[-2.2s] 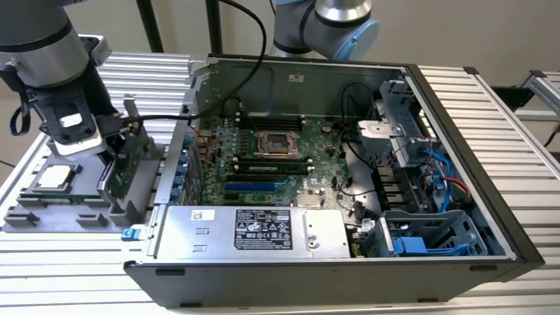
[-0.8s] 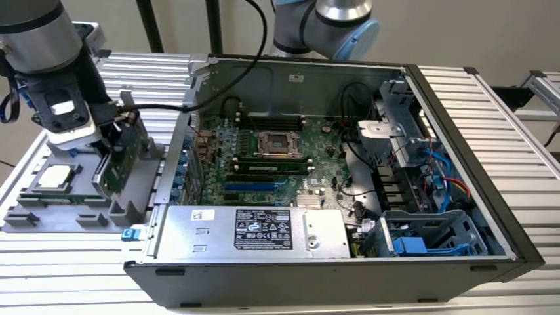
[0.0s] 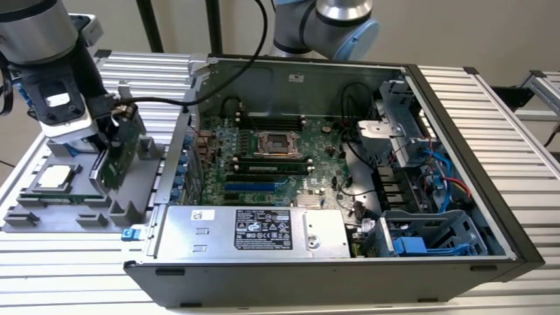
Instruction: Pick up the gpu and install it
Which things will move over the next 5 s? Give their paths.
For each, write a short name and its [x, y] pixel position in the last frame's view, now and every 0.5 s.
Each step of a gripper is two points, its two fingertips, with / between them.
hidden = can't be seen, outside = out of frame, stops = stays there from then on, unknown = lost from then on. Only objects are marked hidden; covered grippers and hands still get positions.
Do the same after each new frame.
green graphics card: [118, 150] [116, 146] [115, 143] [114, 140] [113, 138] [112, 136] [111, 134] [110, 131] [109, 129] [108, 127] [107, 124]
gripper: [114, 154]/[114, 154] [112, 151]/[112, 151] [111, 149]/[111, 149] [110, 147]/[110, 147] [109, 145]/[109, 145] [107, 143]/[107, 143] [106, 141]/[106, 141] [105, 138]/[105, 138] [104, 136]/[104, 136] [103, 134]/[103, 134] [101, 132]/[101, 132]

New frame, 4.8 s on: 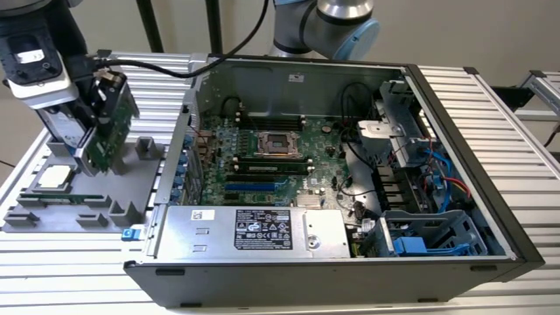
green graphics card: [108, 125] [107, 123] [105, 122] [104, 119] [103, 117] [102, 114] [101, 112] [99, 109] [98, 107] [96, 104] [95, 102]
gripper: [102, 133]/[102, 133] [101, 130]/[101, 130] [100, 128]/[100, 128] [98, 126]/[98, 126] [97, 124]/[97, 124] [96, 121]/[96, 121] [94, 119]/[94, 119] [93, 116]/[93, 116] [91, 113]/[91, 113] [90, 110]/[90, 110] [88, 108]/[88, 108]

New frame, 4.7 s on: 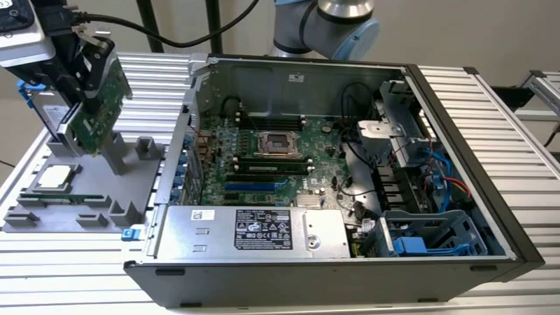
green graphics card: [95, 103] [94, 101] [93, 99] [91, 97] [89, 95] [88, 93] stops
gripper: [89, 109]/[89, 109] [88, 107]/[88, 107] [86, 104]/[86, 104] [85, 102]/[85, 102] [83, 99]/[83, 99] [82, 95]/[82, 95] [80, 92]/[80, 92] [79, 90]/[79, 90] [79, 90]/[79, 90] [80, 90]/[80, 90] [83, 90]/[83, 90]

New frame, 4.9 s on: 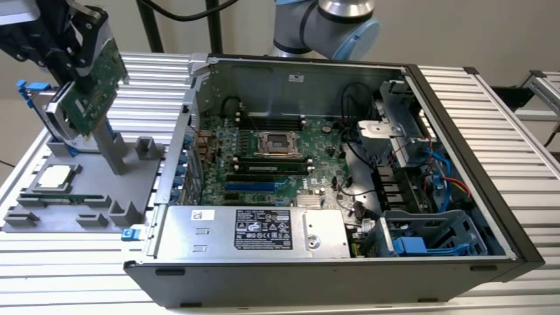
green graphics card: [88, 89] [91, 89] [94, 89] [96, 89] [97, 89] [98, 89] [101, 89] [104, 90] [107, 90] [110, 90] [112, 89]
gripper: [83, 90]/[83, 90] [86, 90]/[86, 90] [88, 90]/[88, 90] [90, 90]/[90, 90] [91, 90]/[91, 90] [92, 90]/[92, 90] [95, 90]/[95, 90] [99, 90]/[99, 90] [103, 90]/[103, 90] [107, 90]/[107, 90] [107, 88]/[107, 88]

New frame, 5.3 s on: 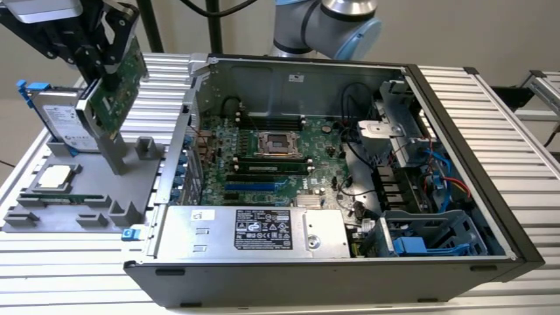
green graphics card: [113, 88] [117, 88] [121, 88] [125, 88] [129, 88] [133, 88] [137, 88] [140, 89] [144, 89] [147, 89] [151, 89]
gripper: [108, 87]/[108, 87] [113, 87]/[113, 87] [117, 87]/[117, 87] [122, 87]/[122, 87] [126, 87]/[126, 87] [130, 87]/[130, 87] [134, 87]/[134, 87] [139, 87]/[139, 87] [145, 88]/[145, 88] [150, 88]/[150, 88] [152, 88]/[152, 88]

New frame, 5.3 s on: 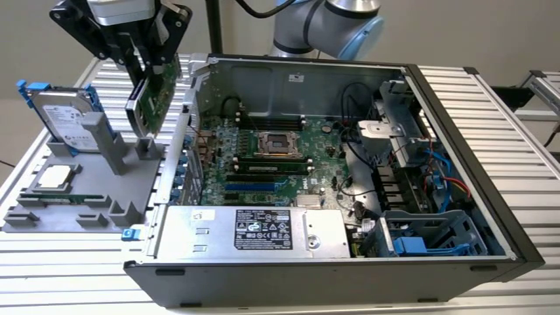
green graphics card: [153, 89] [155, 89] [157, 88] [161, 88] [164, 88] [168, 88] [173, 89] [177, 89] [182, 89] [187, 90] [192, 90]
gripper: [152, 88]/[152, 88] [154, 88]/[154, 88] [156, 88]/[156, 88] [159, 88]/[159, 88] [163, 88]/[163, 88] [168, 88]/[168, 88] [172, 88]/[172, 88] [178, 88]/[178, 88] [183, 89]/[183, 89] [189, 89]/[189, 89] [194, 89]/[194, 89]

